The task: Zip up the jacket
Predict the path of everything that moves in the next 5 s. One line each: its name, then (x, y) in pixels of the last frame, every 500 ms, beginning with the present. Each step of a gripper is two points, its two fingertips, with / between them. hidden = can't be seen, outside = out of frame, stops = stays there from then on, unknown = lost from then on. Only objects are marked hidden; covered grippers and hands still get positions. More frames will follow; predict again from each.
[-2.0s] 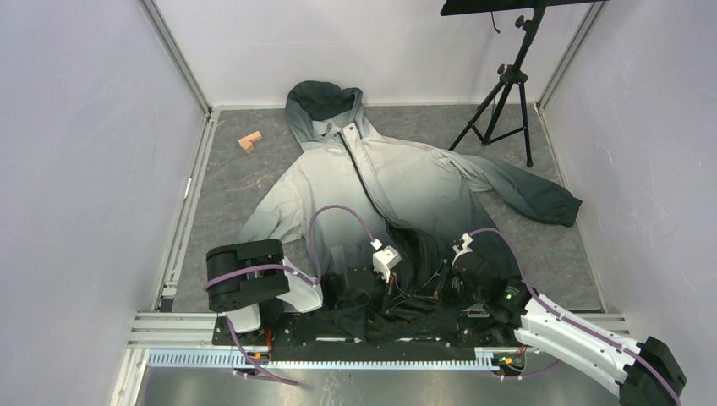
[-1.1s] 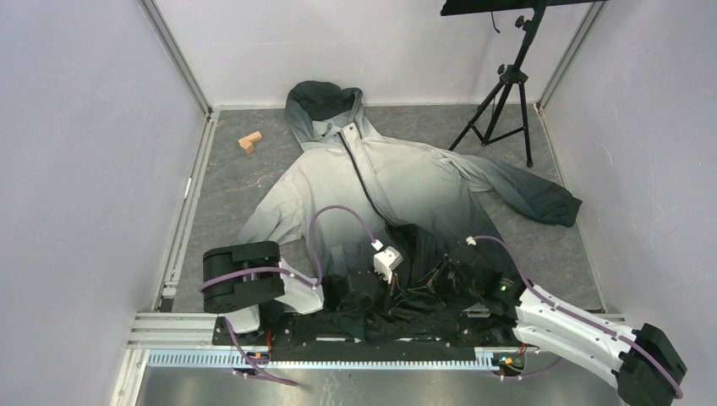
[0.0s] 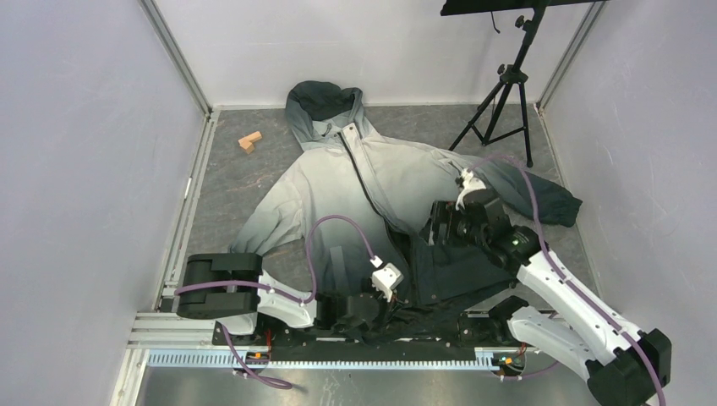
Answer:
right gripper: (422, 233)/(431, 244) (420, 278)/(438, 286) (413, 284)/(432, 291) (405, 286)/(426, 294) (404, 281)/(425, 290) (406, 280)/(424, 288) (407, 279)/(424, 287) (407, 266)/(414, 268) (407, 265)/(424, 268) (411, 280)/(427, 287) (408, 285)/(422, 294)

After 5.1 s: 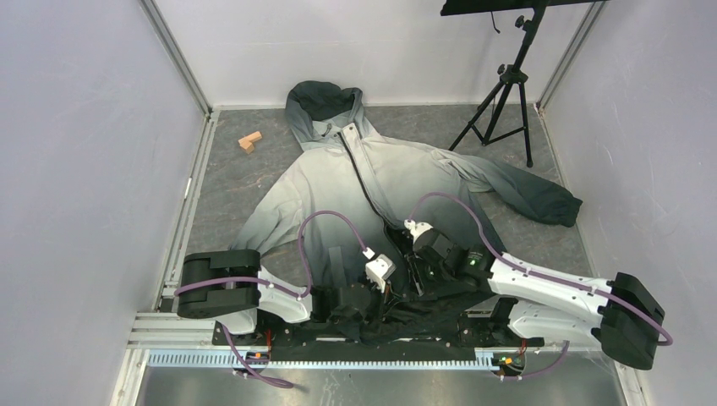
left gripper: (404, 294)/(404, 297) (404, 294)/(404, 297) (404, 294)/(404, 297) (405, 294)/(405, 297) (404, 294)/(404, 298) (396, 291)/(396, 294) (391, 288)/(391, 291) stops
right gripper: (408, 286)/(421, 295) (405, 281)/(414, 291) (406, 280)/(414, 287) (409, 276)/(416, 281) (408, 261)/(423, 264) (404, 279)/(423, 286) (398, 281)/(421, 288) (393, 275)/(419, 282) (391, 276)/(416, 282) (389, 275)/(416, 282) (391, 270)/(412, 277)

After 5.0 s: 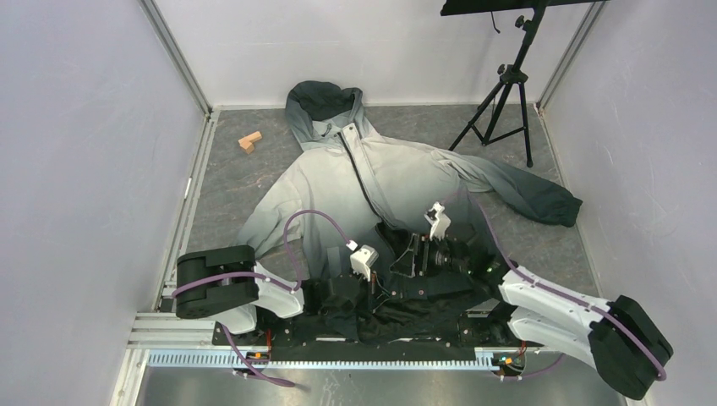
right gripper: (391, 269)/(411, 277) (398, 275)/(424, 282) (400, 280)/(429, 279) (402, 287)/(423, 285) (401, 285)/(423, 283) (401, 285)/(423, 282) (401, 286)/(423, 283) stops

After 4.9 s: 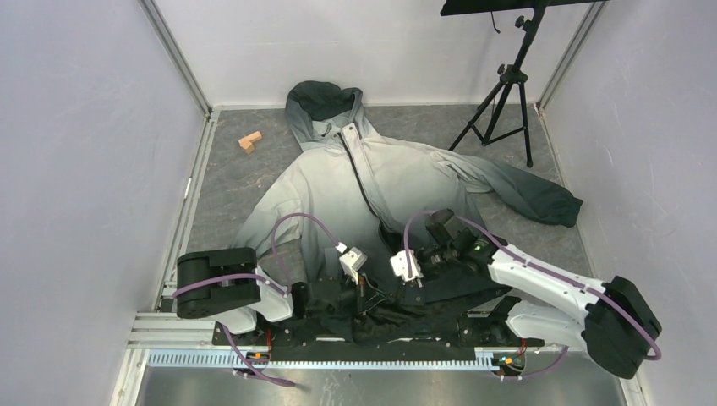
left gripper: (387, 294)/(387, 297) (385, 293)/(385, 296) (384, 293)/(384, 296) (384, 293)/(384, 296) (385, 292)/(385, 295) (387, 282)/(387, 285) (380, 296)/(380, 299) (373, 305)/(373, 309) (370, 323)/(369, 326) (372, 332)/(369, 335) (381, 327)/(376, 329)
right gripper: (402, 290)/(423, 286) (408, 293)/(429, 288) (408, 291)/(428, 287) (400, 285)/(421, 283) (395, 286)/(413, 286) (384, 276)/(389, 277) (372, 255)/(376, 257) (363, 197)/(366, 199) (343, 163)/(346, 165) (333, 140)/(336, 142) (342, 134)/(347, 138)

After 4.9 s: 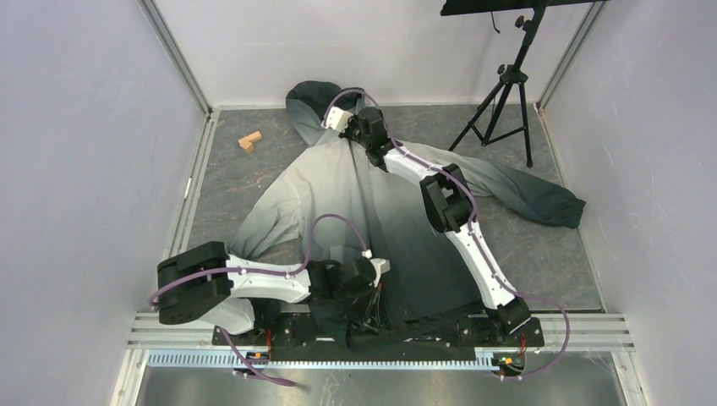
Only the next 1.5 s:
left gripper: (380, 327)/(378, 331) (389, 322)/(368, 319) (358, 246)/(323, 272) (275, 165)/(298, 194)
right gripper: (339, 135)/(343, 137) (365, 130)/(384, 148) (421, 187)/(433, 216) (510, 183)/(554, 167)

